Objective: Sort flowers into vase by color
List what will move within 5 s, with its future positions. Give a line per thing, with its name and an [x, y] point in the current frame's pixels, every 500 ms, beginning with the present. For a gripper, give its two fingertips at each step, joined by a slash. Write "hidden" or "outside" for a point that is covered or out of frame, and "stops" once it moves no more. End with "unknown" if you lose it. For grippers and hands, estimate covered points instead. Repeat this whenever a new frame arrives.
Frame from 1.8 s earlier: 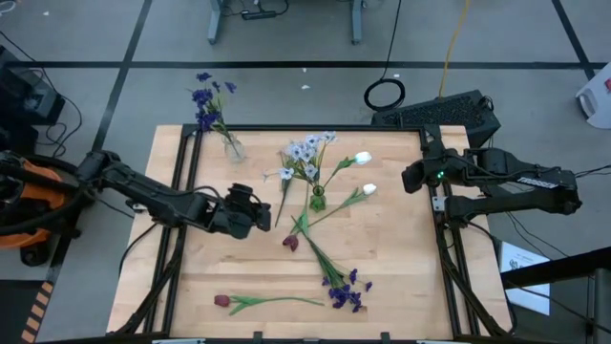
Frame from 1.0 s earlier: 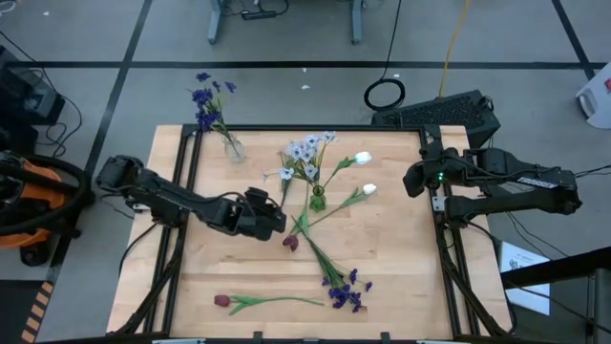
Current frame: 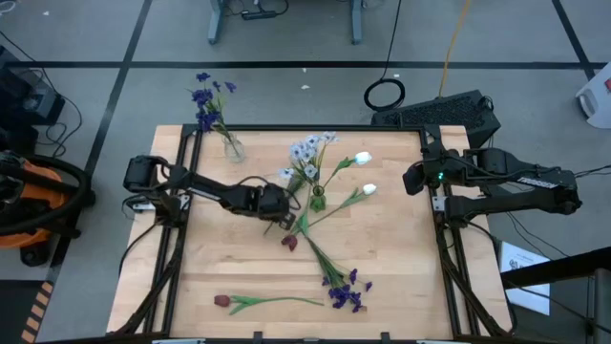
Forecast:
white flower bunch: [292, 183] [268, 192] [249, 165] [278, 155] [328, 153] [342, 148] [351, 145] stops
robot's left gripper: [280, 214]/[281, 214] [259, 231]/[260, 231] [262, 208]/[262, 208] [286, 203]/[286, 204] [313, 196]/[314, 197] [327, 183]/[327, 184] [336, 180]/[336, 181] stops
robot's right gripper: [409, 171]/[413, 169] [409, 170]/[412, 169] [409, 171]/[412, 169] [407, 170]/[410, 168] [407, 171]/[410, 168] [407, 171]/[410, 168] [406, 172]/[410, 170] [406, 172]/[410, 170] [406, 172]/[410, 170] [405, 172]/[409, 170] [394, 190]/[397, 187]

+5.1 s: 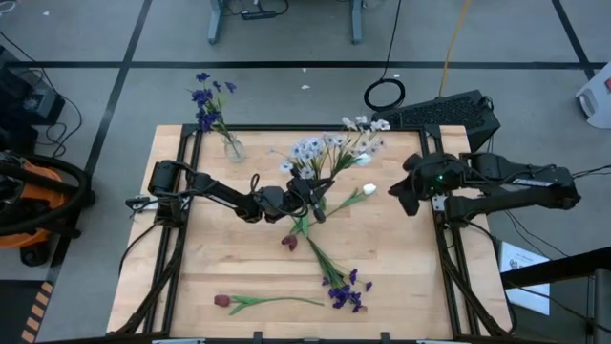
white flower bunch: [355, 145] [356, 147] [358, 152] [359, 155] [360, 154] [356, 154] [348, 149] [350, 151] [349, 159] [348, 163] [350, 163]
robot's left gripper: [333, 179]/[335, 181] [334, 181]/[336, 184] [335, 185]/[336, 187] [336, 188]/[337, 190] [336, 189]/[337, 191] [336, 188]/[337, 190] [336, 188]/[338, 191] [336, 187]/[337, 190] [338, 193]/[339, 196] stops
robot's right gripper: [388, 193]/[390, 190] [357, 203]/[357, 203] [342, 196]/[343, 195] [334, 191]/[335, 186] [334, 190]/[336, 185] [334, 191]/[336, 186] [334, 188]/[336, 183] [334, 188]/[336, 184] [333, 187]/[335, 182] [334, 189]/[334, 188] [334, 188]/[334, 188]

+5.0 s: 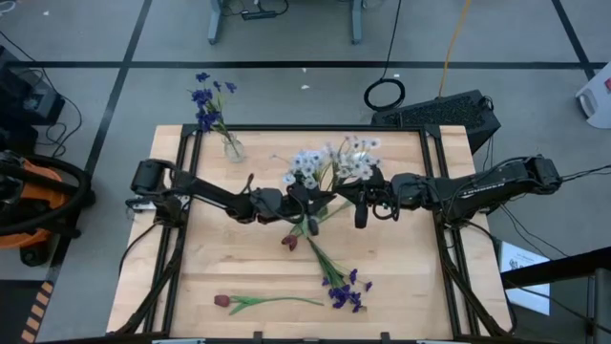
white flower bunch: [350, 163] [357, 164] [358, 163] [357, 162] [345, 165] [336, 168] [330, 170] [326, 173] [327, 175] stops
robot's left gripper: [335, 194]/[336, 196] [330, 189]/[332, 194] [328, 188]/[333, 202] [316, 191]/[319, 207] [312, 195]/[316, 210] [312, 195]/[315, 211] [312, 196]/[315, 211] [311, 197]/[314, 212] [311, 196]/[314, 211] [309, 197]/[313, 212] [299, 217]/[305, 229]
robot's right gripper: [334, 188]/[334, 188] [334, 186]/[334, 186] [334, 185]/[334, 185] [335, 182]/[335, 182] [322, 186]/[322, 186] [326, 180]/[326, 180] [321, 189]/[321, 189] [327, 188]/[327, 187] [330, 189]/[336, 181] [350, 202]/[353, 195] [387, 212]/[387, 212]

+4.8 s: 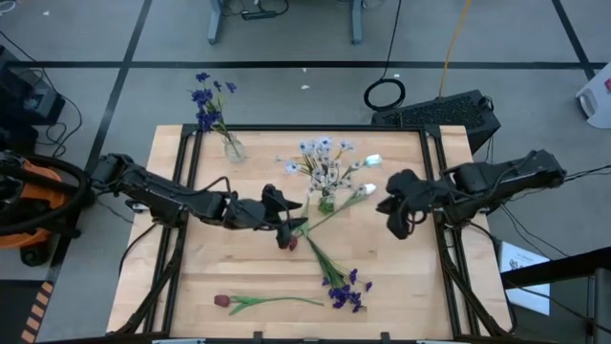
robot's left gripper: [302, 205]/[308, 219] [294, 247]/[301, 253] [275, 276]/[280, 276] [265, 280]/[268, 280] [280, 300]/[282, 299] [297, 300]/[299, 299] [299, 297]/[301, 296] [293, 297]/[295, 296] [297, 304]/[300, 304] [314, 296]/[316, 297] [307, 290]/[311, 297]
robot's right gripper: [377, 209]/[378, 207] [393, 213]/[393, 213] [398, 208]/[398, 207] [399, 206]/[399, 205] [401, 216]/[401, 216] [405, 216]/[405, 216] [405, 217]/[405, 217] [405, 217]/[405, 217] [405, 217]/[405, 217] [401, 212]/[401, 212] [400, 210]/[400, 210]

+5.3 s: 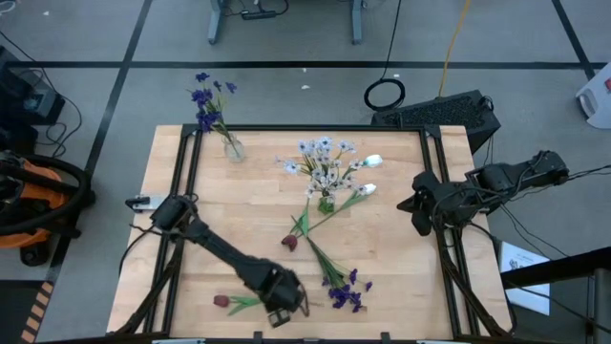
red tulip: [252, 302] [249, 300] [244, 247] [251, 237] [258, 228] [260, 226] [260, 226] [260, 226] [260, 226] [260, 225] [256, 207]
robot's left gripper: [274, 298]/[276, 304] [253, 297]/[252, 302] [248, 252]/[248, 252] [266, 225]/[264, 226] [243, 217]/[242, 223] [229, 250]/[233, 255] [231, 251]/[237, 251] [255, 232]/[261, 231] [254, 230]/[260, 228] [259, 233]/[265, 230] [258, 220]/[258, 220]
robot's right gripper: [398, 207]/[398, 207] [386, 212]/[386, 212] [376, 218]/[376, 218] [370, 220]/[370, 220] [371, 220]/[371, 220] [378, 225]/[378, 225] [381, 225]/[381, 225] stops

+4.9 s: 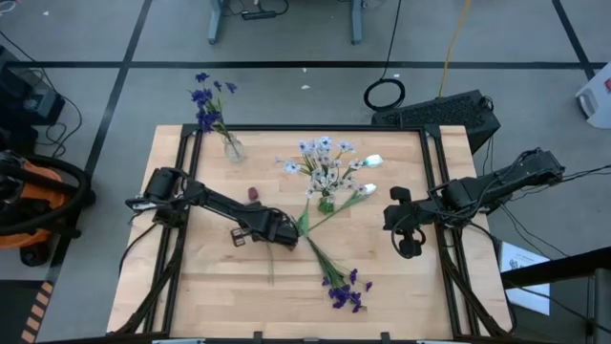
red tulip: [262, 224] [232, 139] [227, 108] [241, 103] [246, 114] [249, 122] [252, 130] [254, 141] [249, 142] [232, 129] [216, 116]
robot's left gripper: [261, 229]/[262, 229] [246, 152]/[246, 152] [236, 131]/[236, 131] [238, 106]/[238, 106] [251, 126]/[251, 126] [244, 112]/[245, 113] [256, 134]/[256, 134] [257, 154]/[257, 154] [241, 153]/[241, 153] [222, 125]/[222, 125] [216, 116]/[216, 116]
robot's right gripper: [385, 229]/[385, 229] [377, 218]/[377, 218] [368, 204]/[368, 204] [365, 204]/[365, 204] [365, 205]/[365, 205] [366, 204]/[366, 204] stops

